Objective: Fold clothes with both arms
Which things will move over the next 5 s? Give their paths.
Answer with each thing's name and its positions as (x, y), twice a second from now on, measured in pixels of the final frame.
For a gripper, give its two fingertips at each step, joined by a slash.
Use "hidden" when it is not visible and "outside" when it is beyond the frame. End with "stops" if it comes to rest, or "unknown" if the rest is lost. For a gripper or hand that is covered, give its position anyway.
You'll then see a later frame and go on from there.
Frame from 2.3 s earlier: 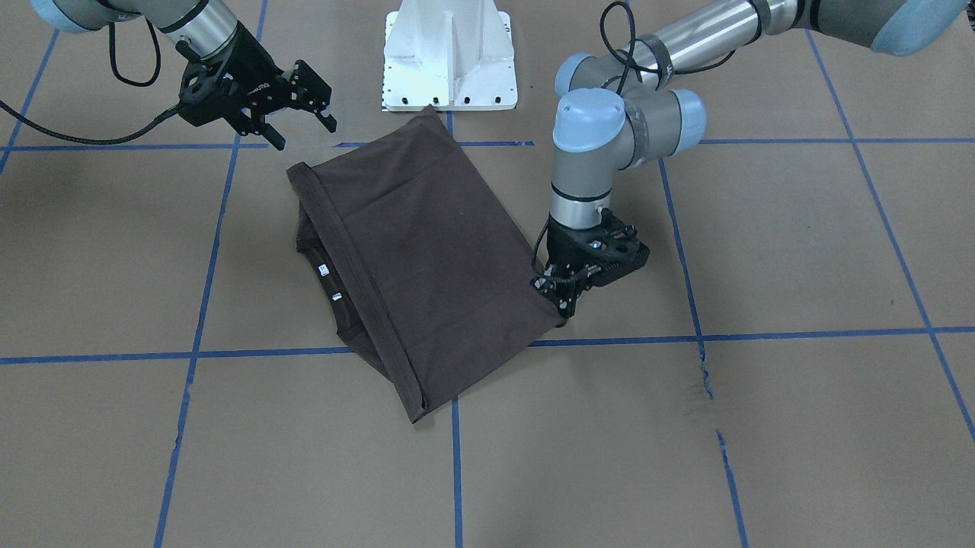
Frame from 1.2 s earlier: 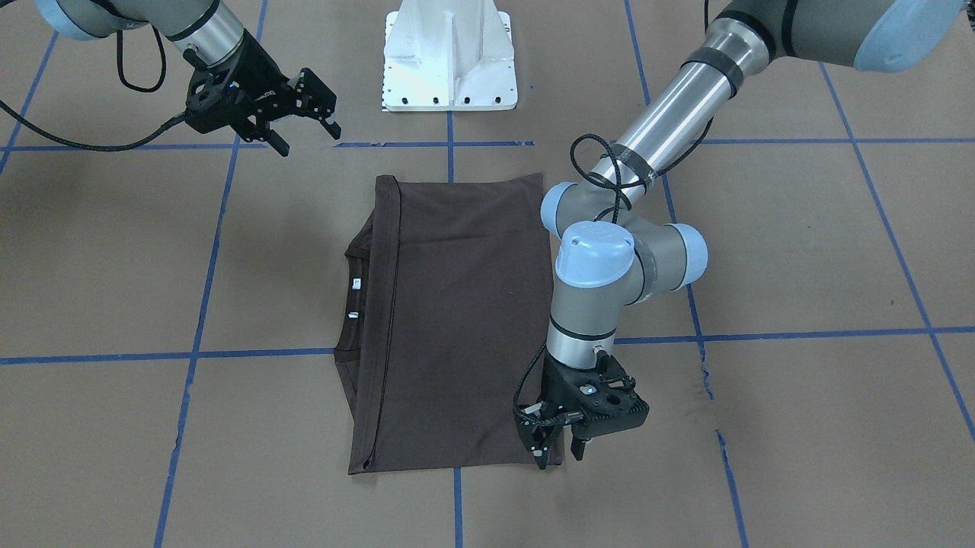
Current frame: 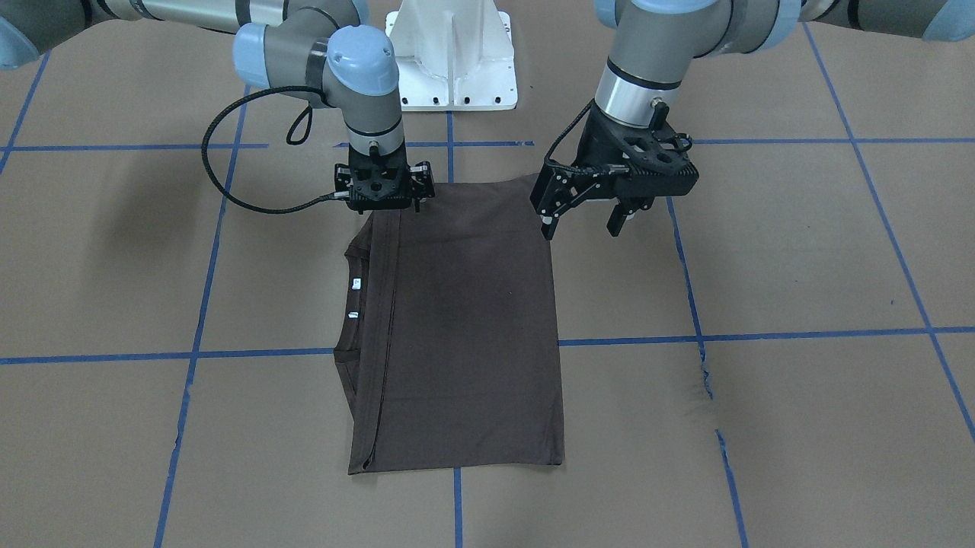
robot's left gripper: (610, 238)/(549, 241) (600, 221)/(540, 222) stops
robot's right gripper: (414, 210)/(363, 212) (411, 198)/(362, 197) (406, 196)/(357, 195) (398, 197)/(350, 194) (390, 201)/(340, 198) (365, 212)/(315, 208) (329, 213)/(274, 213) (382, 236)/(328, 239) (385, 246)/(333, 249) (384, 242)/(333, 244) (374, 247)/(322, 249)

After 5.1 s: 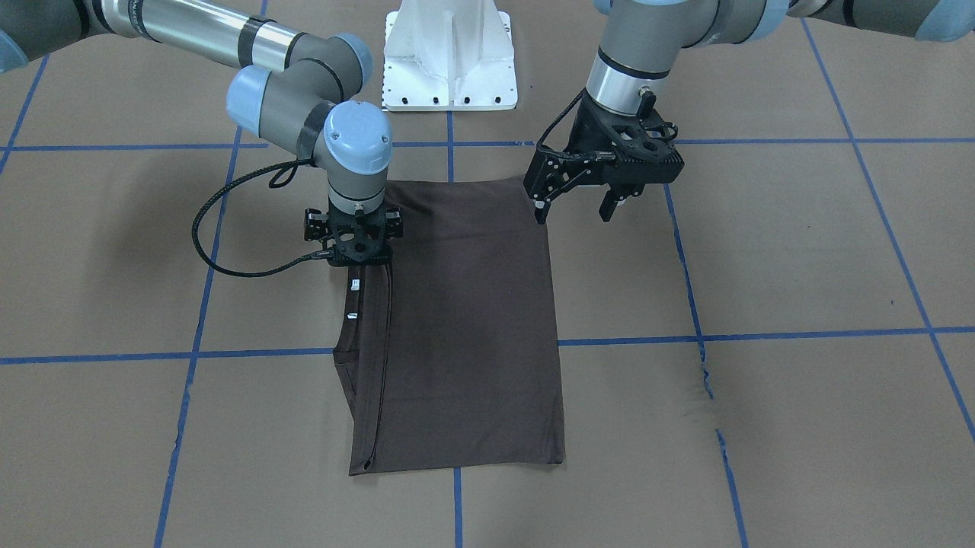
dark brown shirt: (452, 326) (444, 326) (435, 327) stops
robot's left gripper: (600, 220)/(540, 221) (596, 219)/(536, 220) (580, 206)/(525, 209) (530, 166)/(487, 176) (524, 159)/(487, 173) (520, 168)/(484, 182) (516, 172)/(483, 185) (510, 177)/(484, 188) (503, 180)/(489, 186) (499, 181)/(492, 184) (493, 176)/(492, 177)
robot's right gripper: (369, 250)/(316, 251) (332, 261)/(278, 262) (338, 245)/(280, 249) (349, 215)/(288, 223) (355, 204)/(294, 213) (356, 204)/(295, 213) (354, 206)/(293, 215) (353, 207)/(292, 215) (352, 207)/(291, 216) (352, 207)/(291, 215) (364, 198)/(305, 199)

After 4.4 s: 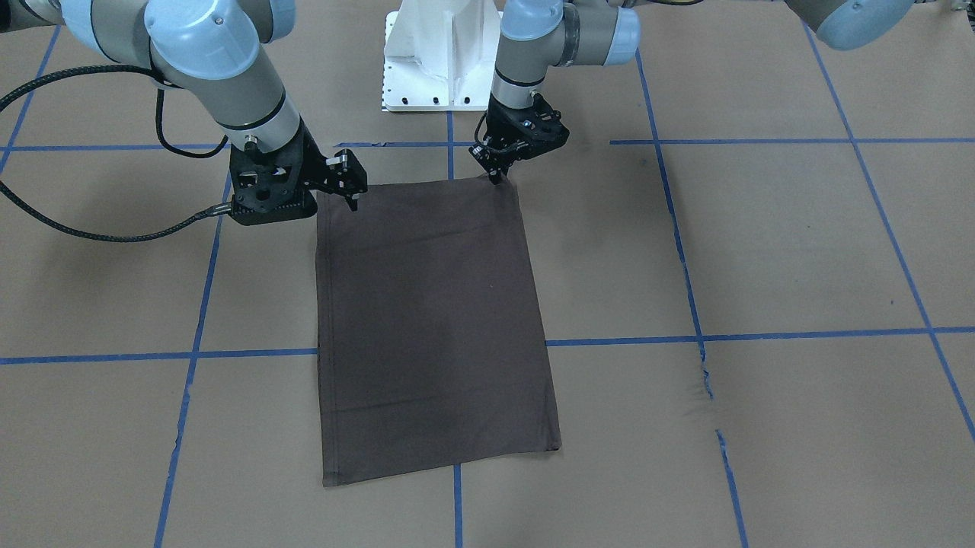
robot's right gripper: (353, 207)/(291, 215) (359, 201)/(299, 205) (395, 189)/(345, 179) (384, 200)/(345, 179) (379, 202)/(343, 179) (378, 207)/(343, 183) (376, 210)/(341, 186) (375, 212)/(340, 188) (372, 210)/(347, 194) (368, 208)/(355, 199) (367, 208)/(365, 207)

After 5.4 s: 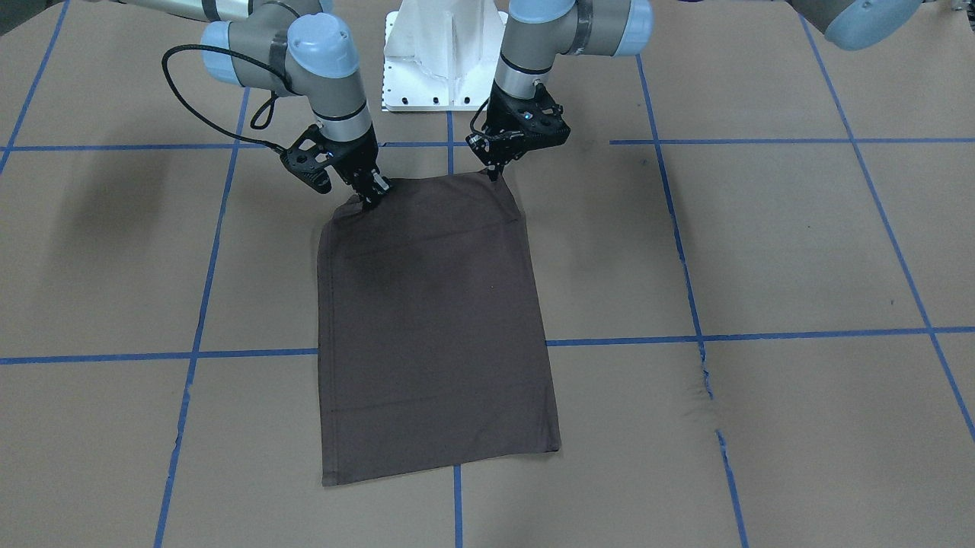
dark brown shirt: (433, 327) (435, 306) (437, 285) (439, 274) (439, 295) (439, 316) (440, 330) (441, 336) stops
robot's left gripper: (494, 180)/(492, 180) (493, 157)/(492, 157) (501, 125)/(500, 125) (503, 149)/(502, 149) (524, 238)/(522, 238) (524, 285)/(522, 286) (567, 395)/(557, 401) (618, 420)/(574, 444) (632, 366)/(586, 381) (658, 344)/(613, 356) (673, 341)/(629, 354)
robot's right gripper: (370, 207)/(369, 206) (380, 181)/(378, 180) (385, 146)/(383, 145) (383, 177)/(381, 176) (379, 258)/(378, 257) (387, 306)/(386, 305) (376, 394)/(369, 387) (342, 458)/(307, 422) (336, 437)/(287, 407) (388, 403)/(331, 383) (405, 383)/(346, 370)

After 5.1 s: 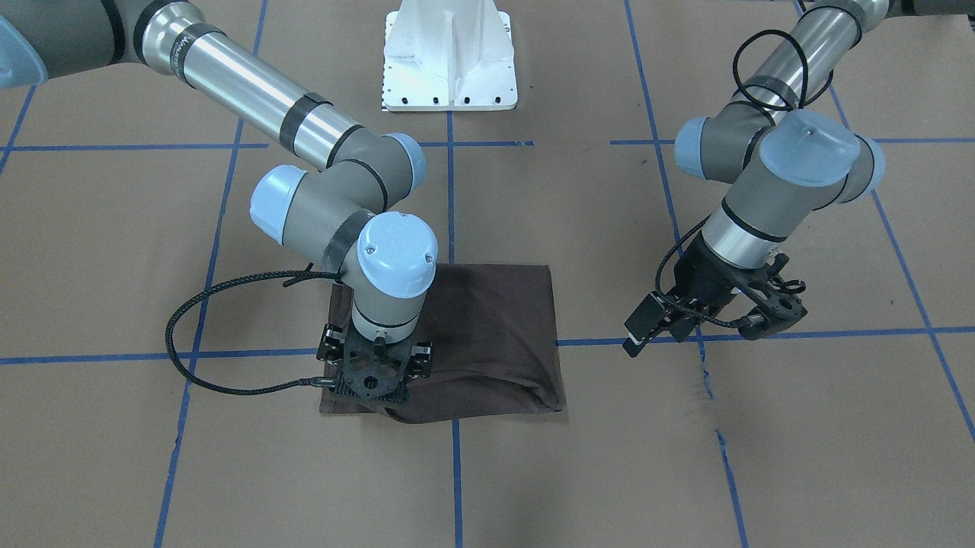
robot's left gripper: (673, 341)/(629, 353) (669, 336)/(625, 348) (667, 334)/(623, 345) (663, 330)/(618, 340) (693, 314)/(649, 320) (853, 280)/(804, 275) outside outside outside outside outside
robot's right gripper: (402, 380)/(343, 370) (383, 376)/(324, 374) (369, 381)/(310, 381) (340, 396)/(278, 398) (262, 412)/(191, 417) (83, 343)/(5, 352) outside outside outside outside outside

